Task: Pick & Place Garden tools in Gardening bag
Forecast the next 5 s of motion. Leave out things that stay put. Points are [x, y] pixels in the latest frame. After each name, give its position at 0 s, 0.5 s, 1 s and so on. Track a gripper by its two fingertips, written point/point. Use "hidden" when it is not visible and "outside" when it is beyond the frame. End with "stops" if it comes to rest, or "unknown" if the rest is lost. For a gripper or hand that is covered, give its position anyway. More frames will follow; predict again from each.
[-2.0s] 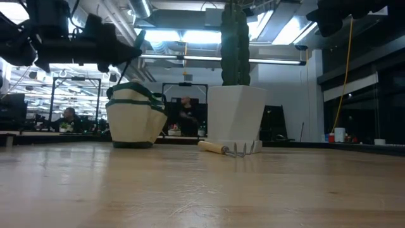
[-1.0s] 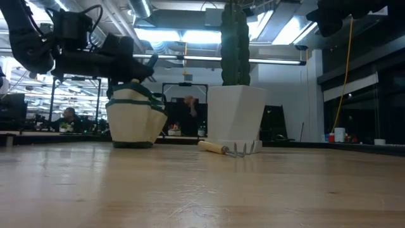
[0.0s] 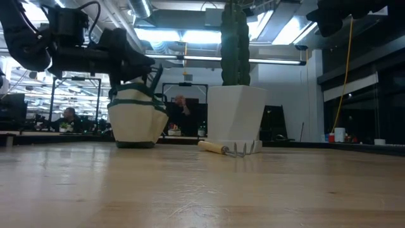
green-handled garden tool: [152, 91] [153, 94] [153, 97] [153, 100] [153, 103] [153, 103] [153, 103] [153, 103] [153, 103] hidden hidden
left gripper: [151, 71]/[154, 61] [146, 75]/[152, 63] [140, 80]/[149, 65] [149, 71]/[152, 56] [158, 63]/[155, 47] [178, 67]/[180, 55] [198, 71]/[204, 62] [213, 102]/[224, 91] [216, 145]/[227, 131] [213, 152]/[223, 139] [211, 153]/[222, 143]

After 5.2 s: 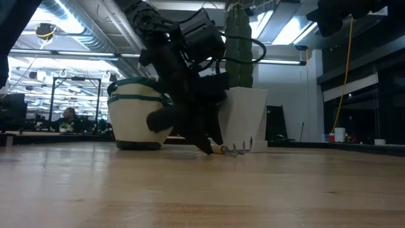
wooden-handled hand rake: [223, 148] [203, 149] [201, 149] [198, 149] [194, 124] [190, 91] [156, 42] [132, 7] [128, 1] [128, 1] [131, 2]
left gripper: [210, 154]/[221, 144] [178, 144]/[193, 139] [192, 139]/[199, 132] [187, 153]/[197, 144] [188, 128]/[196, 120] [191, 94]/[196, 86] [166, 33]/[170, 27] outside outside outside outside

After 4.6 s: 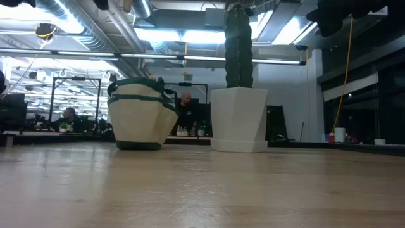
wooden-handled hand rake: [128, 1] [132, 2] [134, 14] [137, 29] [139, 51] [140, 60] [140, 67] [134, 77] hidden hidden hidden
left gripper: outside outside [135, 10]/[134, 8] [139, 29]/[137, 26] [143, 51]/[142, 47] [143, 60]/[142, 57] [142, 68]/[141, 65] [138, 78]/[138, 74] [132, 74]/[132, 68] [127, 60]/[124, 51] [120, 49]/[114, 37]

